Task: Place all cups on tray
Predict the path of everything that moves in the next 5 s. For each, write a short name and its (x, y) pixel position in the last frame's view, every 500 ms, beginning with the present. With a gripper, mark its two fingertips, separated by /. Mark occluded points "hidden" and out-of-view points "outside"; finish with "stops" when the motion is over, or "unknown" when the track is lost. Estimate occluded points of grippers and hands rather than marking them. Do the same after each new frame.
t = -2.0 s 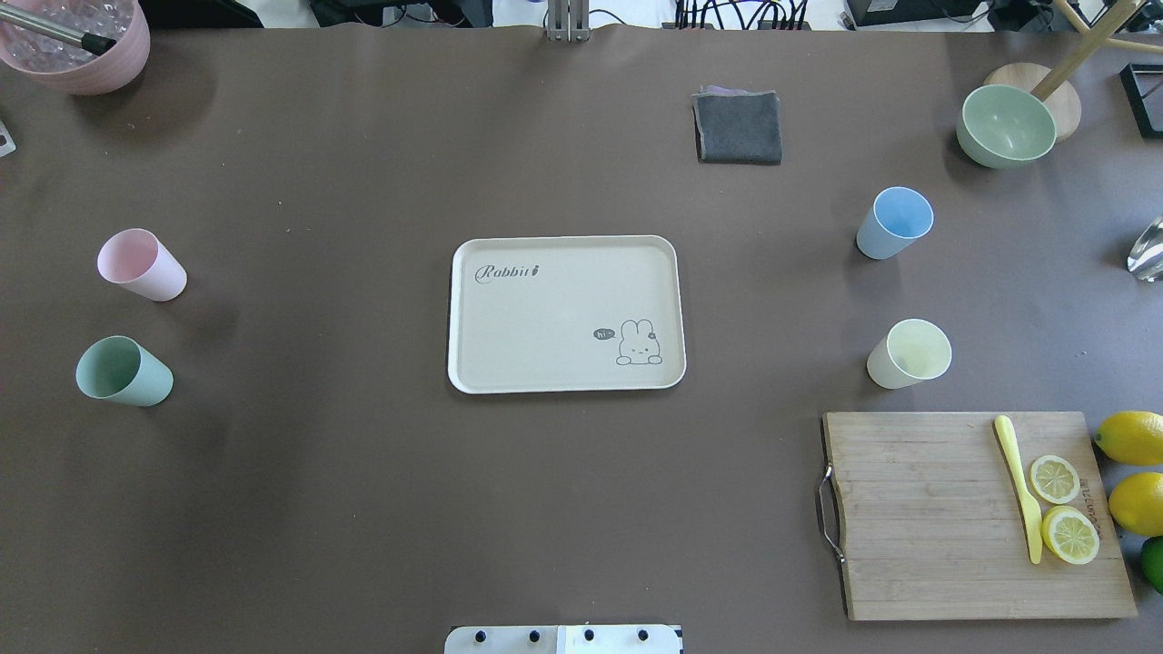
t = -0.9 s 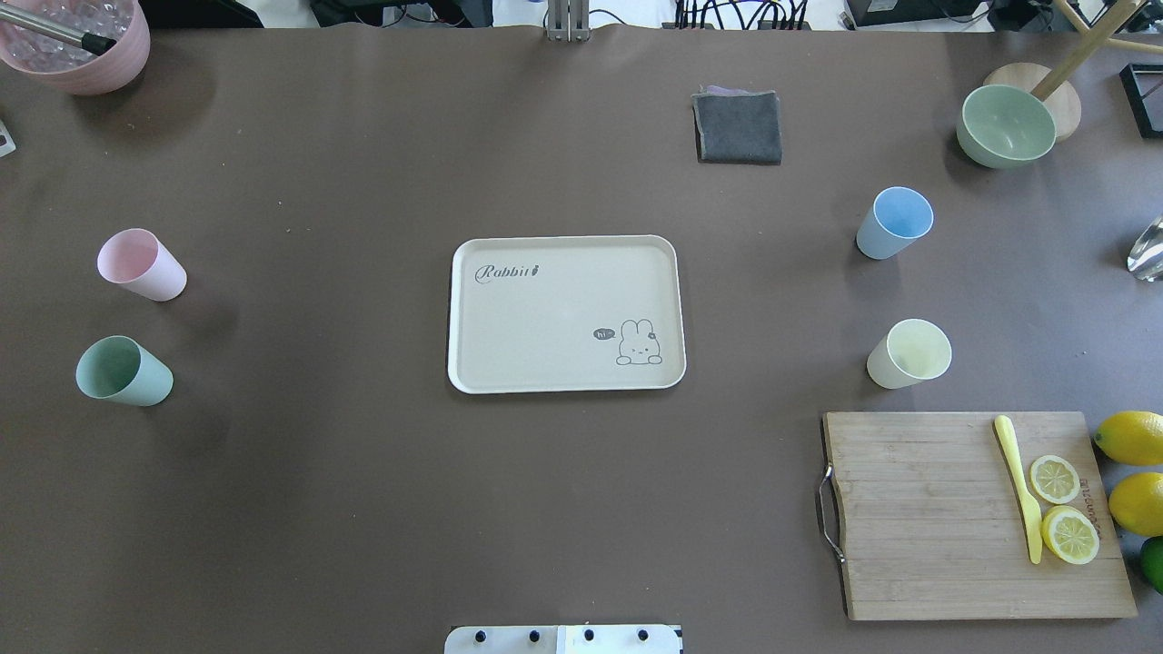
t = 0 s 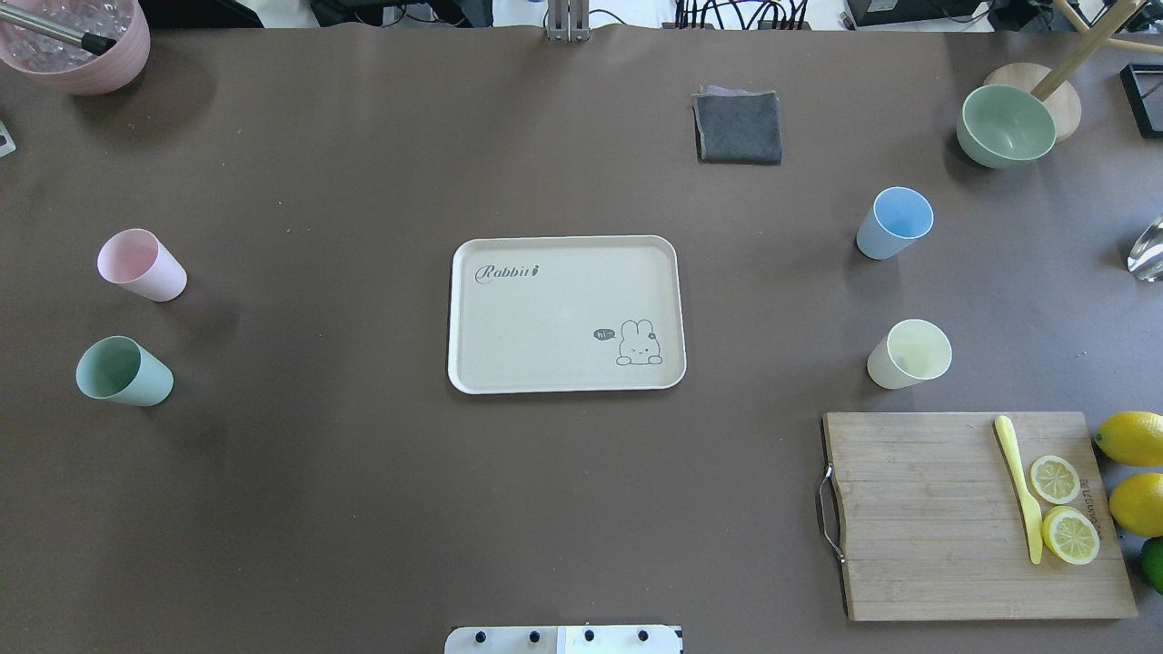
pink cup: (142, 265) (142, 265) (142, 265) (149, 258) (173, 234) (198, 209) (314, 216) (446, 228) (474, 264) (496, 301) (512, 329)
robot's left gripper: outside outside/(35, 202) (43, 204)/(96, 222) (97, 236)/(124, 247) (115, 254)/(128, 259) (164, 214)/(165, 215) (273, 163)/(275, 163) (419, 228)/(421, 228) (481, 316)/(483, 316) (480, 321)/(505, 321) (444, 266)/(515, 262)
robot's right gripper: outside (1135, 211)/outside (1088, 211)/outside (1081, 212)/(1158, 216) (1081, 213)/(1158, 218) (1068, 220)/(1140, 230) (1011, 257)/(1075, 271) (953, 295)/(1018, 310) (933, 313)/(998, 325) (925, 324)/(990, 334) (924, 336)/(985, 344)

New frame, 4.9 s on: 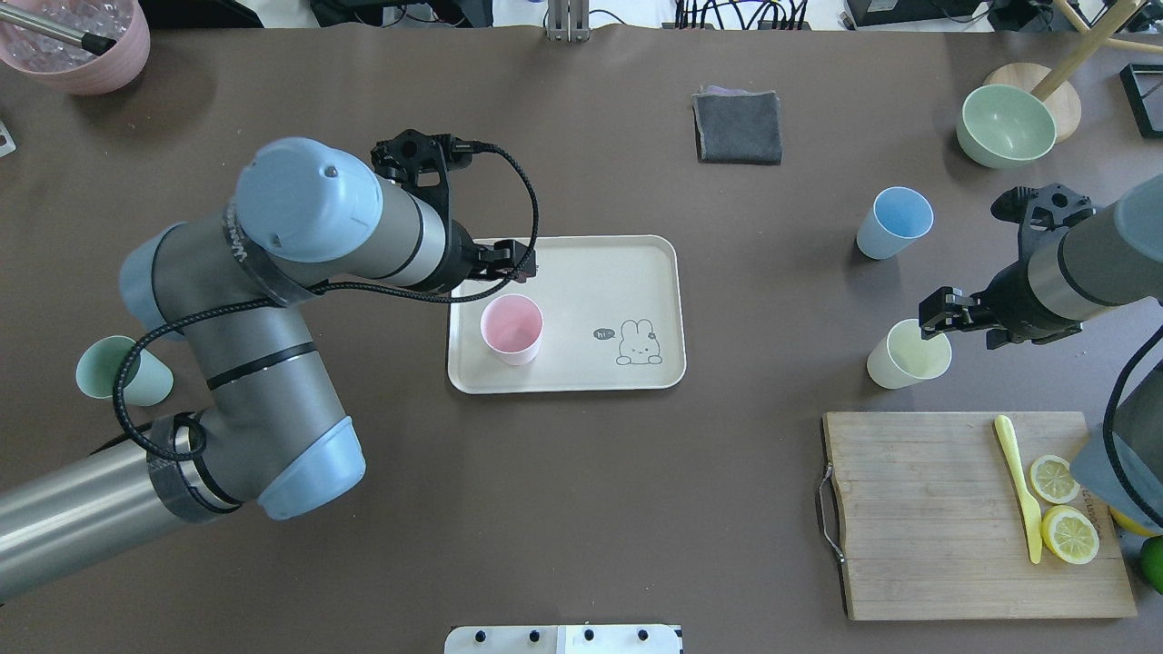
pale yellow cup: (909, 354) (905, 352) (883, 342) (832, 310) (746, 289) (675, 301) (637, 330) (623, 342) stops
robot's left gripper: (453, 278)/(518, 275) (435, 249)/(508, 243) (418, 228)/(491, 224) (298, 216)/(368, 225) (120, 261)/(187, 284) (10, 310)/(74, 337) outside/(58, 346) outside/(59, 347) outside/(62, 346) (10, 327)/(76, 338) (31, 346)/(91, 353)
robot's right gripper: (924, 332)/(986, 341) (921, 349)/(975, 355) (925, 358)/(929, 359) (860, 319)/(864, 320) (770, 293)/(773, 293) (695, 306)/(698, 307) (664, 340)/(667, 341) (648, 344)/(651, 345) (626, 332)/(662, 343) (626, 271)/(697, 293) (718, 207)/(793, 227)

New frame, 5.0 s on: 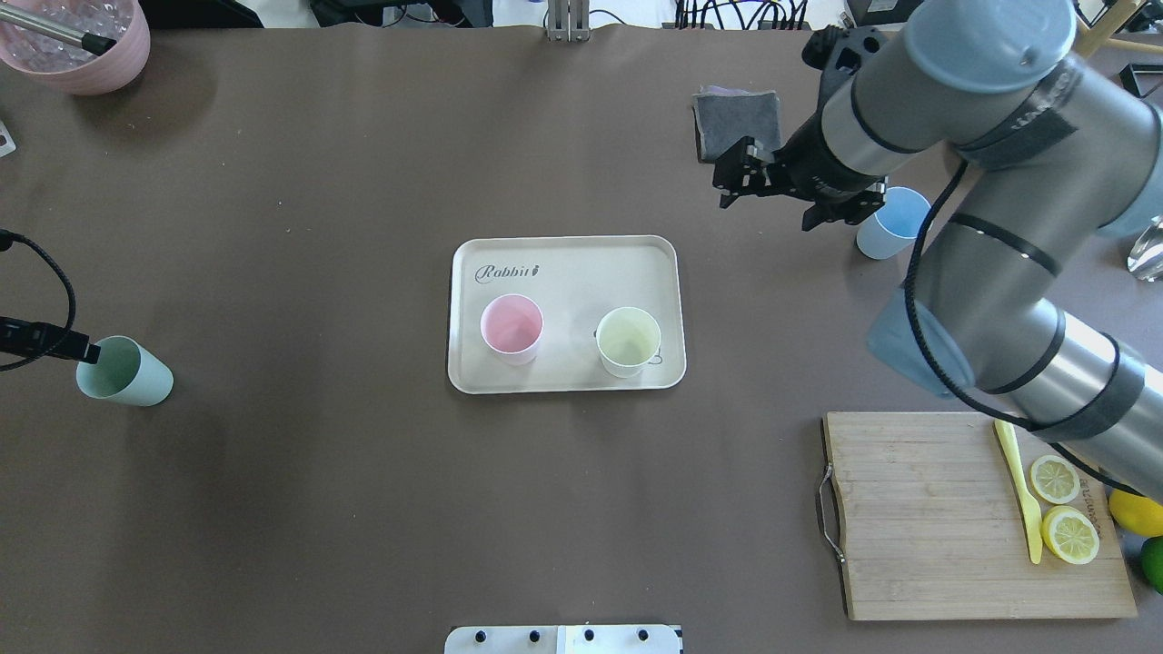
green cup: (124, 371) (126, 369) (149, 354) (262, 278) (374, 203) (420, 219) (462, 242) (503, 264) stops
blue cup: (894, 222) (894, 222) (894, 222) (894, 222) (894, 222) (894, 222) (894, 222) (894, 222) (894, 222) (891, 220) (837, 196)
robot's left gripper: (33, 347)/(92, 354) (74, 364)/(110, 368) (112, 354)/(114, 354) (210, 258)/(212, 258) (347, 195)/(348, 195) (445, 232)/(447, 232) (478, 261)/(480, 261) (458, 229)/(501, 229) (425, 196)/(494, 194) (414, 198)/(483, 198) (375, 189)/(443, 191)
robot's right gripper: (722, 205)/(797, 225) (816, 189)/(893, 201) (894, 190)/(971, 194) (939, 192)/(1014, 190) (966, 184)/(1041, 181) (970, 185)/(1043, 184) (964, 185)/(1035, 185) (932, 192)/(998, 195) (913, 215)/(969, 217) (910, 223)/(925, 224) (885, 199)/(887, 199)

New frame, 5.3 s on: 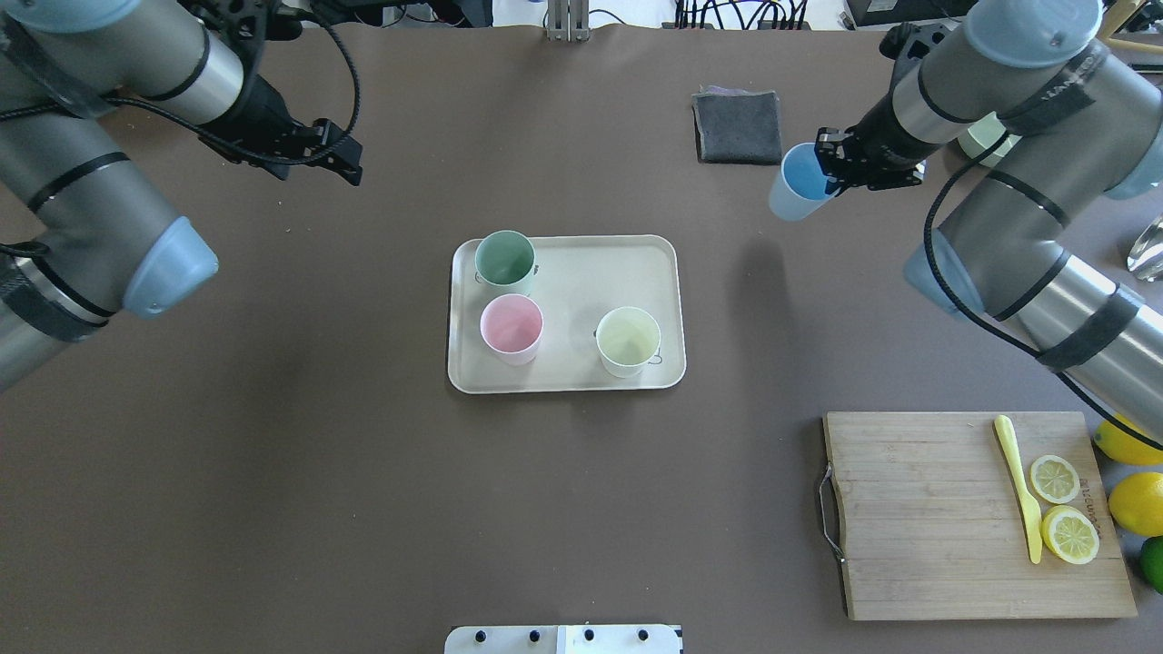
blue cup: (805, 182) (695, 215) (652, 253) (646, 262) stops
robot's left gripper: (293, 173)/(360, 179) (180, 161)/(245, 173) (168, 160)/(233, 173) (167, 162)/(232, 175) (140, 171)/(206, 185) outside/(8, 205) outside outside outside outside outside
robot's right gripper: (831, 190)/(833, 191) (714, 224)/(716, 225) (674, 263)/(677, 264) (654, 259)/(681, 267) (658, 217)/(725, 234) (796, 174)/(869, 184) (986, 170)/(1066, 164) (1161, 232)/outside outside outside outside

